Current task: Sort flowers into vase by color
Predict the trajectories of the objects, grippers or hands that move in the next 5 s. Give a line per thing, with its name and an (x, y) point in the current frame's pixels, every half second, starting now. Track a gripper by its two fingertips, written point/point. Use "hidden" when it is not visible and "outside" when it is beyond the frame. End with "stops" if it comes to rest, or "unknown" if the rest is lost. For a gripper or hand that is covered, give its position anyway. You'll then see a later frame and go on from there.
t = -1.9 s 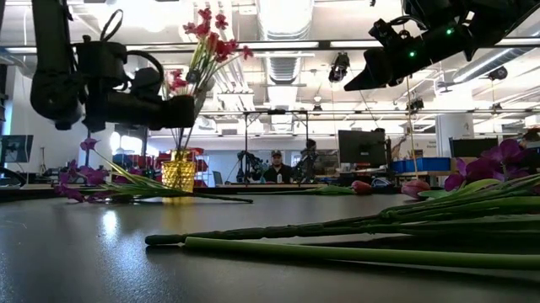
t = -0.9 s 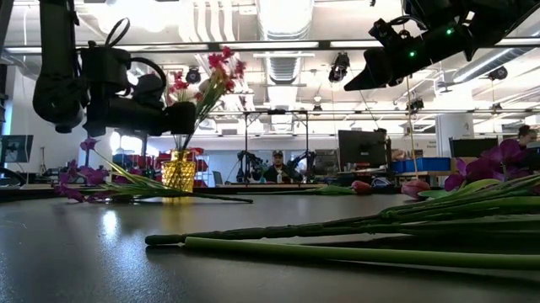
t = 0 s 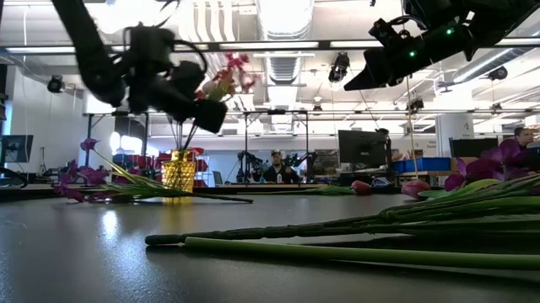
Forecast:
red flower bunch: (211, 103) (211, 101) (194, 91) (199, 92) (203, 93) stops
white tulip: (380, 255) (380, 255) (380, 255) (380, 255) (380, 255) (380, 255) (380, 255) (380, 255) (380, 255) (386, 250) (391, 244)
left gripper: (219, 123)/(199, 120) (222, 119)/(202, 116) (199, 109)/(181, 109) (196, 107)/(177, 106) (193, 104)/(173, 104) (171, 71)/(152, 73) (175, 66)/(159, 68) (251, 28)/(221, 35) (464, 46)/(413, 40) (493, 118)/(457, 111) (522, 191)/(501, 182)
right gripper: (343, 88)/(347, 90) (343, 88)/(347, 90) (343, 87)/(346, 89) (342, 86)/(346, 88) (342, 85)/(345, 88) (344, 93)/(348, 95) (363, 86)/(367, 90) (374, 82)/(378, 87) (375, 87)/(379, 91) (377, 86)/(381, 90) (379, 85)/(383, 88)

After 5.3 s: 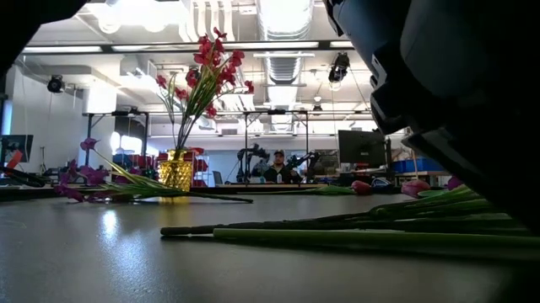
white tulip: (395, 241) (396, 185) (396, 129) (397, 102) (344, 90) (221, 56) (169, 52) (164, 49) (178, 56) (194, 69) (194, 76)
left gripper: (538, 234)/(527, 224) (538, 174)/(528, 165) (538, 114)/(528, 107) (507, 91)/(496, 88) (397, 80)/(386, 82) (254, 24)/(246, 26) (186, 20)/(180, 22) (169, 36)/(164, 37) (180, 58)/(176, 59) (194, 77)/(190, 77) (192, 85)/(188, 85)
right gripper: (380, 84)/(384, 88) (383, 73)/(387, 77) (386, 63)/(390, 67) (387, 56)/(391, 60) (385, 54)/(389, 58) (376, 60)/(380, 64) (356, 62)/(359, 66) (342, 57)/(345, 61) stops

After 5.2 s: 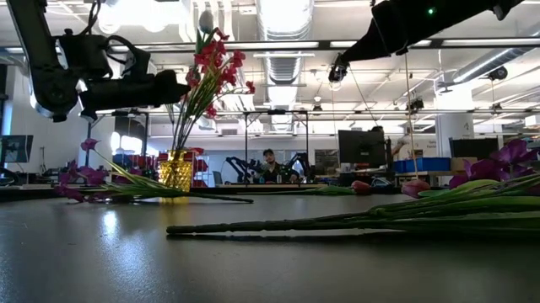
white tulip: (194, 79) (190, 86) (183, 103) (174, 103) (164, 103) (159, 102) (168, 100) stops
left gripper: (192, 88)/(187, 88) (188, 93)/(184, 93) (185, 104)/(180, 104) (181, 104)/(172, 104) (176, 104)/(164, 105) (177, 104)/(160, 105) (188, 98)/(169, 98) (186, 92)/(166, 92) (183, 80)/(164, 82) (187, 73)/(167, 75) (188, 72)/(168, 74)

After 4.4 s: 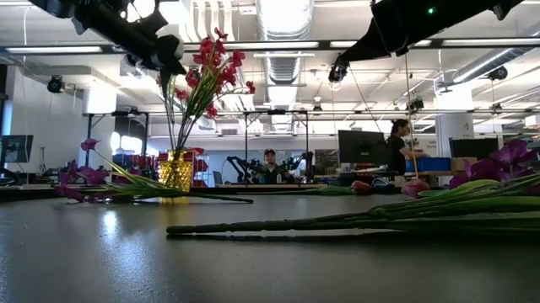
left gripper: (186, 73)/(167, 75) (187, 72)/(168, 74) (188, 71)/(169, 74) (190, 73)/(171, 75) (191, 81)/(171, 82) (180, 89)/(163, 87) (172, 82)/(156, 80) (157, 63)/(144, 65) (141, 41)/(132, 47) (148, 35)/(147, 43) (153, 58)/(149, 61)
right gripper: (338, 58)/(342, 61) (339, 58)/(342, 62) (339, 59)/(342, 62) (339, 59)/(343, 62) (339, 59)/(343, 62) (339, 59)/(343, 63) (341, 61)/(344, 64) (341, 62)/(344, 65) (341, 62)/(344, 66) (343, 64)/(346, 67) (349, 81)/(354, 84)

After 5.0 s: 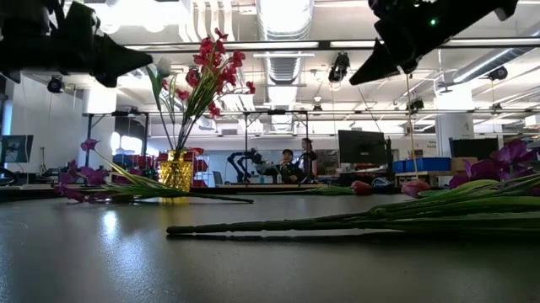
white tulip: (162, 108) (158, 109) (154, 110) stops
pink tulip: (451, 193) (451, 193) (451, 193) (451, 193) (451, 193) (451, 193) (451, 193) (451, 193) (418, 171) (329, 104) (207, 50)
left gripper: (153, 58)/(149, 61) (153, 53)/(150, 57) (153, 48)/(150, 52) (155, 46)/(152, 51) (162, 40)/(159, 44) (167, 51)/(164, 55) (170, 54)/(166, 57) (171, 51)/(168, 55) (170, 50)/(166, 53) (168, 54)/(165, 57) (169, 55)/(165, 59)
right gripper: (349, 81)/(354, 84) (391, 118)/(401, 119) (432, 155)/(449, 154) (462, 182)/(484, 180) (459, 174)/(481, 173) (460, 174)/(482, 173) (465, 187)/(481, 186) (469, 195)/(478, 194) (436, 175)/(441, 173) (338, 114)/(343, 115) (206, 38)/(212, 41)

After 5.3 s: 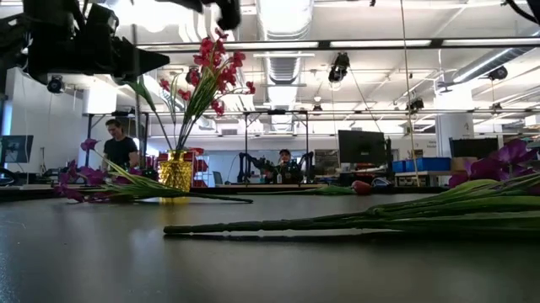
pink tulip: (135, 55) (12, 59) hidden hidden hidden hidden hidden hidden hidden hidden hidden
left gripper: (170, 59)/(166, 62) (170, 60)/(167, 63) (171, 63)/(168, 66) (171, 66)/(168, 70) (171, 68)/(168, 71) (171, 69)/(168, 72) (171, 70)/(168, 73) (171, 71)/(167, 74) (170, 68)/(167, 71) (169, 50)/(165, 54) (168, 39)/(165, 43)
right gripper: (131, 0)/(138, 0) outside outside outside outside outside (51, 58)/(82, 48) (140, 119)/(157, 114) (223, 164)/(229, 163) (289, 147)/(295, 149) (329, 137)/(334, 141)

